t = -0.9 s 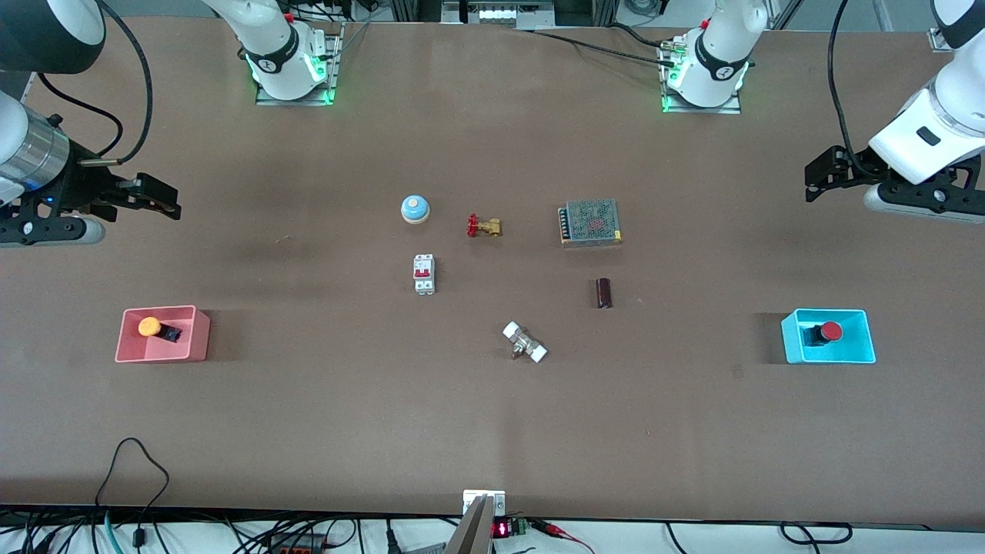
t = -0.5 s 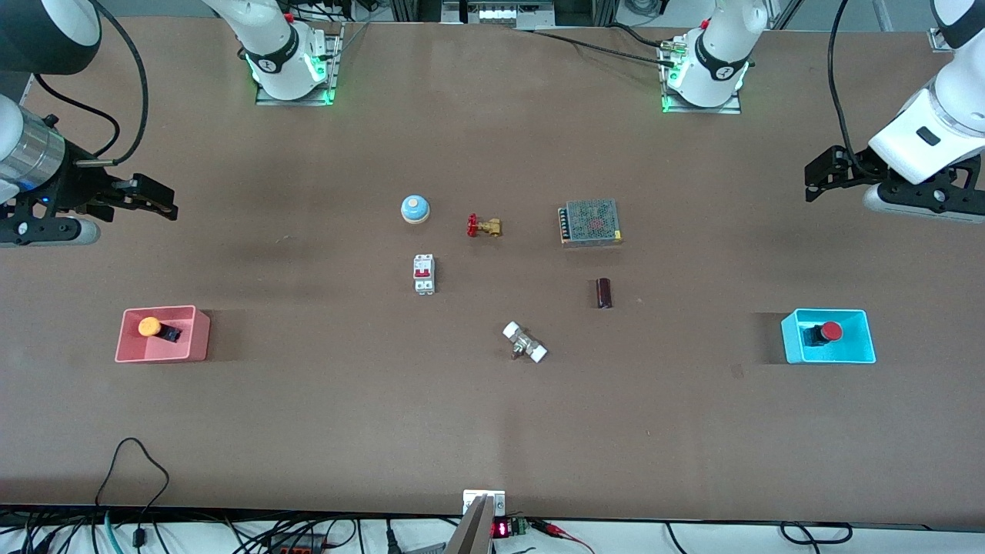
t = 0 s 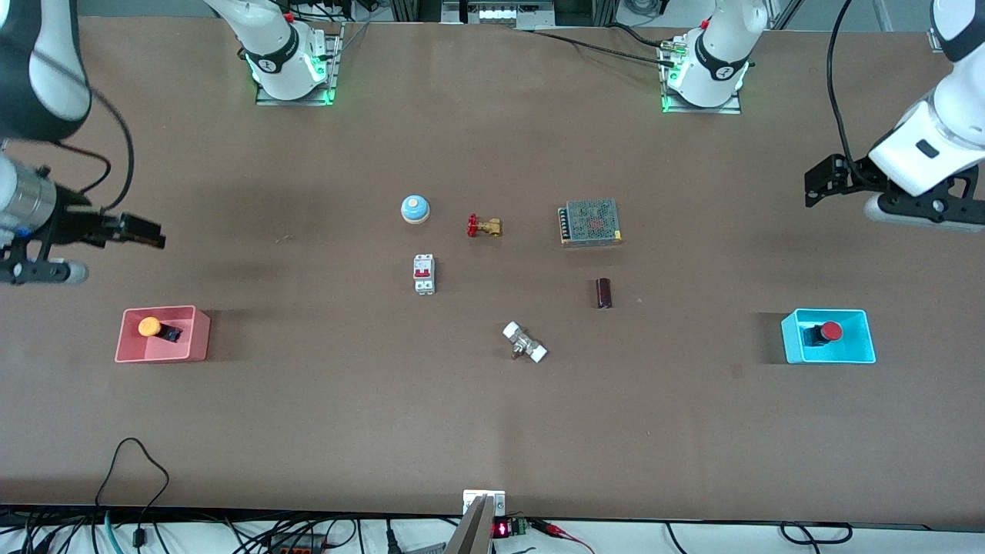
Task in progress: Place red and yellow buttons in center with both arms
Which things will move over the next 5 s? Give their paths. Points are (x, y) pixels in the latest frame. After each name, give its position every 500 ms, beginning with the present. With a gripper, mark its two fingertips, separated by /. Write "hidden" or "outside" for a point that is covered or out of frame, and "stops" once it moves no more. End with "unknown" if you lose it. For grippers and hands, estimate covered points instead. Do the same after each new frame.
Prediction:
yellow push button: (158, 329) (158, 329) (158, 329) (158, 329) (158, 329) (158, 329) (158, 329) (158, 330) (167, 332) (233, 308) (295, 294)
robot's left gripper: (809, 202)/(871, 210) (823, 266)/(876, 267) (829, 326)/(876, 323) (814, 340)/(857, 338) (808, 335)/(844, 332) (806, 337)/(837, 335) (810, 339)/(826, 338) (832, 343)/(849, 343) (804, 328)/(823, 330) (694, 302)/(710, 302) (666, 295)/(684, 295)
robot's right gripper: (106, 242)/(160, 243) (91, 311)/(138, 311) (102, 332)/(151, 330) (122, 332)/(168, 329) (124, 333)/(169, 329) (128, 333)/(173, 329) (139, 328)/(176, 325) (150, 328)/(168, 326) (145, 333)/(163, 330) (172, 297)/(193, 295) (301, 293)/(319, 291)

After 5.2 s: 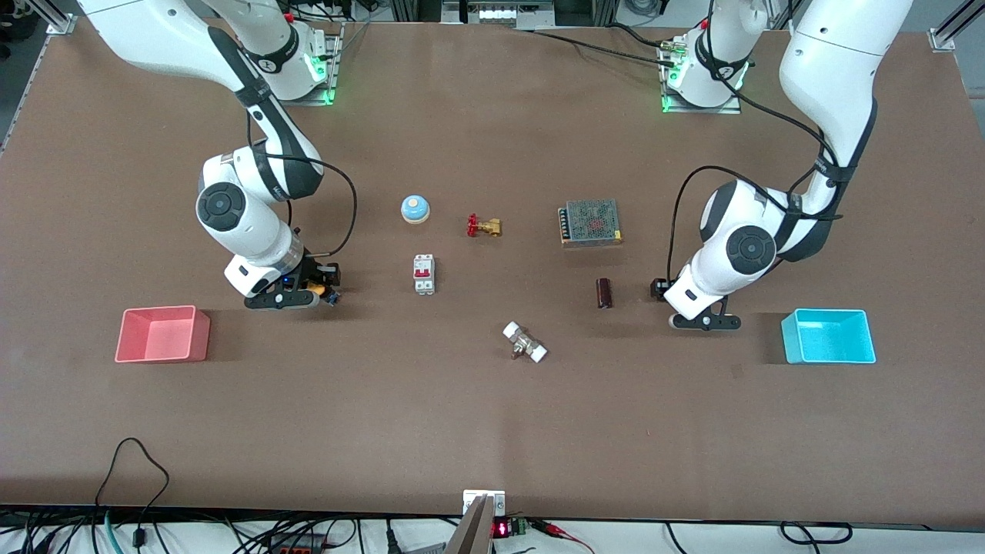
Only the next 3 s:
robot's left gripper: (659, 296)/(689, 296) (670, 295)/(713, 295) (717, 276)/(770, 279) (761, 248)/(825, 254) (775, 249)/(840, 254) (777, 197)/(840, 201) (782, 202)/(845, 209)
robot's right gripper: (312, 290)/(328, 289) (312, 289)/(333, 287) (296, 296)/(333, 294) (195, 279)/(245, 281) (81, 209)/(140, 214) (83, 193)/(143, 197) (87, 196)/(149, 196)

